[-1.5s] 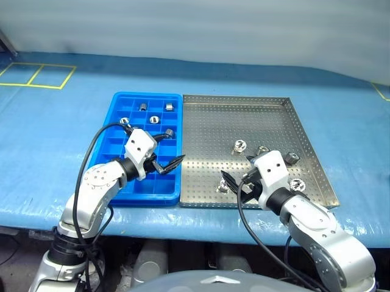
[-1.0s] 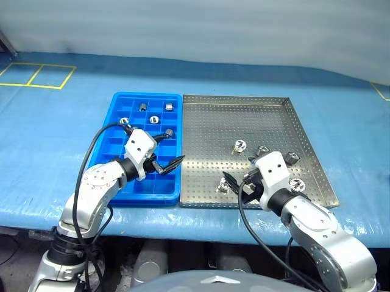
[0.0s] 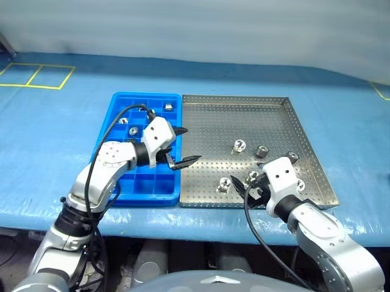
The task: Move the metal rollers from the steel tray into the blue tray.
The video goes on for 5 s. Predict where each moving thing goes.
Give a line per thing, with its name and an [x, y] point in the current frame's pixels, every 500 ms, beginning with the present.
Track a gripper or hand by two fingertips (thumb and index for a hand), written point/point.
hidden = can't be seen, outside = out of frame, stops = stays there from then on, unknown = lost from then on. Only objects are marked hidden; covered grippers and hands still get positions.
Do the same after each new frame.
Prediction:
metal roller: [224, 185] [221, 184] [219, 183] [216, 182] [194, 128] hidden hidden hidden [105, 151] [101, 153] [101, 153]
metal roller: [239, 147] [236, 145] [232, 144] [229, 143] [227, 143] [244, 147] [249, 149] [248, 148] [234, 144] [229, 142] [229, 142]
metal roller: [252, 178] [249, 176] [246, 174] [244, 173] [243, 173] hidden hidden [261, 181] [249, 175] [243, 173] [243, 173]
metal roller: [263, 151] [258, 150] [254, 148] [250, 147] [249, 146] [267, 153] [272, 156] [271, 156] [257, 149] [250, 146] [250, 146]
metal roller: [292, 159] [287, 156] [283, 153] [279, 151] [278, 150] [296, 161] [302, 164] [300, 164] [285, 155] [278, 150] [278, 150]
metal roller: [297, 186] hidden hidden hidden hidden [301, 188] [306, 192] [305, 191] [292, 181] [286, 176] [286, 176]
left gripper: [188, 130]/[202, 156] [201, 148]/[208, 169] [213, 166]/[214, 182] [223, 180]/[219, 192] [196, 122]/[204, 133] [122, 129]/[138, 131] [114, 135]/[130, 140] [163, 105]/[190, 118] [219, 124]/[238, 133] [228, 132]/[242, 140] [225, 134]/[238, 142]
right gripper: [230, 175]/[257, 164] [234, 177]/[261, 166] [237, 179]/[266, 169] [239, 179]/[269, 171] [222, 167]/[249, 153] [183, 165]/[201, 142] [179, 170]/[196, 147] [197, 173]/[219, 153] [221, 174]/[248, 161] [226, 173]/[254, 161] [225, 171]/[253, 159]
human hand: outside outside outside outside outside outside [383, 241]/[374, 211] [385, 239]/[375, 211] [370, 219]/[359, 193] [362, 210]/[351, 186] [362, 209]/[351, 185]

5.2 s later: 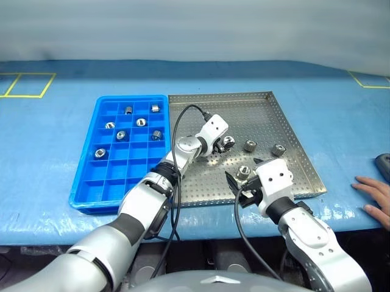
metal roller: [101, 153] [101, 153] [101, 153] [101, 154] [114, 148] [127, 142] [127, 142] [121, 145] [110, 149] [100, 153] [99, 155]
metal roller: [229, 142] [234, 135] [240, 128] [236, 114] [192, 129] [147, 144] [142, 157] [140, 164] hidden [120, 172] [119, 173]
metal roller: [243, 173] [243, 173] [243, 173] [244, 173] [254, 178] [265, 183] [265, 182] [262, 181] hidden [243, 173] [231, 165]
metal roller: [250, 146] [250, 146] [250, 146] [250, 147] [263, 152] [275, 158] [275, 157] [269, 155] [259, 150] [250, 146] [250, 146]
metal roller: [278, 150] [278, 150] [278, 150] [279, 151] [292, 159] [306, 167] [305, 166] [299, 162] [288, 156] [278, 150] [278, 150]
metal roller: [286, 176] [286, 176] [285, 176] [286, 177] [298, 186] [310, 195] [309, 194] [304, 190] [294, 183] [285, 176] [285, 176]
left gripper: [226, 136]/[235, 142] [231, 128]/[239, 135] [236, 121]/[244, 128] [232, 107]/[238, 114] [186, 123]/[193, 129] [140, 139]/[149, 144] [137, 147]/[149, 154] [154, 138]/[172, 153] [197, 136]/[213, 157] [229, 153]/[241, 176] [230, 153]/[242, 173]
right gripper: [225, 171]/[253, 159] [224, 170]/[252, 158] [224, 169]/[252, 157] [216, 167]/[243, 152] [192, 171]/[213, 151] [168, 176]/[184, 150] [168, 177]/[184, 151] [187, 175]/[206, 153] [220, 178]/[246, 164] [236, 185]/[265, 175] [229, 182]/[257, 170]
human hand: [364, 207]/[352, 185] [363, 207]/[351, 185] [361, 207]/[351, 184] [361, 209]/[351, 186] [374, 224]/[365, 201] [387, 240]/[379, 217] [385, 242]/[379, 216] [380, 233]/[373, 208] [370, 220]/[361, 196] [361, 208]/[351, 185] [361, 208]/[351, 185]

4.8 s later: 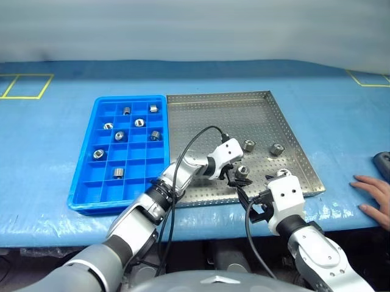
metal roller: [99, 155] hidden hidden hidden [139, 138] [142, 137] [124, 144] [118, 147] [112, 149] stops
metal roller: [119, 173] hidden hidden [137, 165] [153, 159] [155, 158] hidden hidden [129, 168] stops
metal roller: [242, 172] [215, 154] [189, 135] [143, 143] [120, 162] [129, 172] hidden hidden [103, 185] stops
metal roller: [249, 145] [252, 147] [255, 148] [270, 155] [288, 165] [292, 166] hidden hidden [260, 148] [240, 123] [196, 156]
metal roller: [277, 150] [280, 152] [284, 154] [300, 163] [319, 176] [322, 179] [302, 164] [297, 161] [291, 157] stops
metal roller: [283, 175] [287, 177] [290, 180] [304, 191] [322, 206] [324, 209] [307, 193] [302, 188] [296, 183] stops
left gripper: [241, 159]/[253, 182] [214, 143]/[226, 161] [187, 127]/[199, 139] [137, 138]/[152, 146] [113, 158]/[129, 164] [121, 147]/[146, 160] [177, 131]/[198, 146] [192, 143]/[212, 162] [207, 155]/[227, 179] stops
right gripper: [236, 186]/[265, 176] [219, 176]/[244, 162] [201, 166]/[224, 148] [172, 169]/[190, 145] [155, 178]/[169, 150] [163, 174]/[179, 149] [235, 135]/[256, 128] [242, 139]/[266, 133] [249, 143]/[276, 139] [249, 143]/[276, 139] [246, 145]/[274, 141]
human hand: [360, 207]/[350, 184] [363, 211]/[354, 188] [367, 215]/[358, 191] [374, 225]/[366, 201] outside outside [366, 125]/[348, 127] [315, 135]/[302, 134] [263, 145]/[256, 142] [242, 128]/[235, 118] [205, 164]/[185, 153]

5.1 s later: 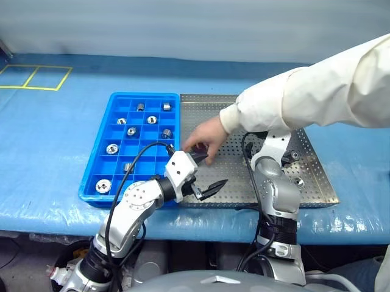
metal roller: [112, 149] [112, 149] [112, 149] [117, 147] [121, 146] [121, 145] [123, 144] [136, 140] [140, 138] [129, 143] [108, 151]
metal roller: [129, 168] [129, 168] [129, 168] hidden hidden hidden hidden [150, 160] [153, 159] [143, 163] [126, 169]
metal roller: [103, 186] [103, 186] [103, 186] [107, 184] [110, 182] [110, 182] [110, 182] hidden hidden hidden [99, 188]
metal roller: [194, 159] [194, 160] [194, 160] [197, 160] [200, 160] [203, 145] [200, 123] [178, 127] [173, 141] [164, 145] [145, 149]
metal roller: [291, 157] [291, 157] [291, 157] [296, 160] [300, 162] [300, 162] [303, 164] [319, 175] [324, 179] [321, 176] hidden
metal roller: [296, 183] hidden hidden [303, 188] [304, 189] [304, 189] [307, 192] [320, 204] [324, 208] [314, 198] [293, 181]
left gripper: [208, 155]/[229, 179] [204, 151]/[224, 175] [195, 147]/[215, 172] [175, 151]/[194, 175] [168, 153]/[186, 176] [163, 152]/[183, 174] [155, 151]/[177, 172] [148, 155]/[171, 174] [154, 154]/[176, 173] [171, 151]/[190, 174] [190, 153]/[205, 179]
right gripper: [246, 145]/[274, 141] [233, 145]/[257, 139] [218, 152]/[240, 143] [201, 171]/[219, 154] [195, 167]/[208, 155] [196, 148]/[209, 140] [193, 127]/[205, 119] [172, 131]/[183, 123] [181, 135]/[193, 128] [216, 127]/[236, 124] [263, 139]/[296, 139]

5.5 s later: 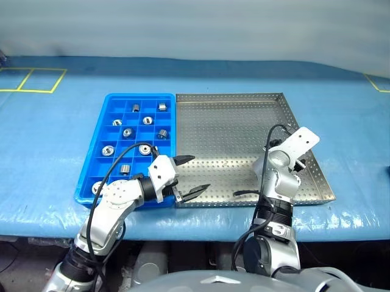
metal roller: [108, 151] [109, 151] [108, 151] [109, 150] [113, 149] [124, 144] [126, 143] [125, 143] [114, 148] [98, 156] [84, 165]
metal roller: [126, 169] [126, 169] [126, 169] [127, 169] [128, 168] hidden hidden hidden hidden [114, 175] [105, 182]
metal roller: [99, 188] [99, 188] [99, 188] [100, 187] [102, 187] hidden hidden hidden hidden [89, 196] [80, 206]
metal roller: [145, 149] [145, 149] [145, 149] [146, 149] [150, 148] [160, 145] [162, 145] [163, 145] hidden [133, 152] [124, 157]
metal roller: hidden hidden hidden hidden hidden [168, 140] [177, 154] hidden [170, 166] hidden [141, 176]
metal roller: [293, 181] [294, 181] [294, 181] [294, 182] [298, 185] [308, 193] [311, 195] [310, 194] [299, 185] [283, 174] [270, 167]
left gripper: [195, 157]/[210, 184] [195, 157]/[210, 184] [194, 158]/[209, 184] [188, 157]/[204, 182] [174, 156]/[193, 178] [150, 159]/[171, 179] [152, 158]/[173, 179] [160, 153]/[180, 176] [183, 137]/[199, 163] [224, 134]/[233, 161] [250, 145]/[255, 170]
right gripper: [271, 144]/[297, 148] [277, 146]/[296, 153] [280, 148]/[294, 153] [245, 133]/[259, 134] [193, 120]/[207, 114] [158, 145]/[173, 134] [168, 161]/[182, 148] [172, 163]/[190, 143] [204, 161]/[227, 143] [232, 181]/[261, 168] [247, 194]/[281, 187]

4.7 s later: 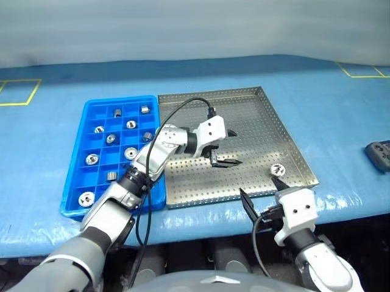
metal roller: [92, 159] [78, 169] [58, 185] [51, 191] [44, 198] [41, 200] [49, 192] [90, 162] [103, 155] [116, 149] [122, 146]
metal roller: [112, 176] [100, 185] [83, 198] [78, 204] [72, 209] [70, 212] [76, 205] [111, 178] [122, 173] [133, 167] [138, 164]
metal roller: [87, 199] [75, 210] [59, 229] [54, 236] [49, 243] [47, 246] [53, 237] [85, 202] hidden hidden hidden
metal roller: [131, 153] [119, 159] [101, 170] [94, 174] [88, 178] [85, 180] [93, 175] [129, 155] [141, 151] [153, 147] [158, 146]
metal roller: hidden [141, 176] [126, 184] [120, 187] [115, 190] [113, 192] [119, 187] hidden hidden [174, 166] [174, 166]
metal roller: [277, 170] [265, 164] [247, 156] [244, 153] [239, 152] [243, 148] [259, 123] [222, 106] [193, 130] [163, 153] [151, 173]
left gripper: [237, 134]/[243, 162] [258, 151]/[263, 176] [243, 148]/[245, 166] [238, 147]/[242, 164] [236, 147]/[241, 162] [239, 143]/[247, 156] [254, 117]/[263, 131] [218, 100]/[225, 117] [188, 125]/[197, 139] [158, 150]/[168, 162] [145, 166]/[156, 181]
right gripper: [239, 188]/[271, 176] [252, 198]/[288, 193] [252, 198]/[289, 195] [254, 196]/[292, 194] [253, 196]/[291, 195] [249, 195]/[287, 192] [236, 182]/[271, 175] [216, 161]/[244, 144] [204, 166]/[227, 145] [192, 170]/[211, 147] [186, 173]/[203, 148]
human hand: outside outside outside outside outside outside [386, 253]/[376, 248] [347, 255]/[336, 241] outside outside outside

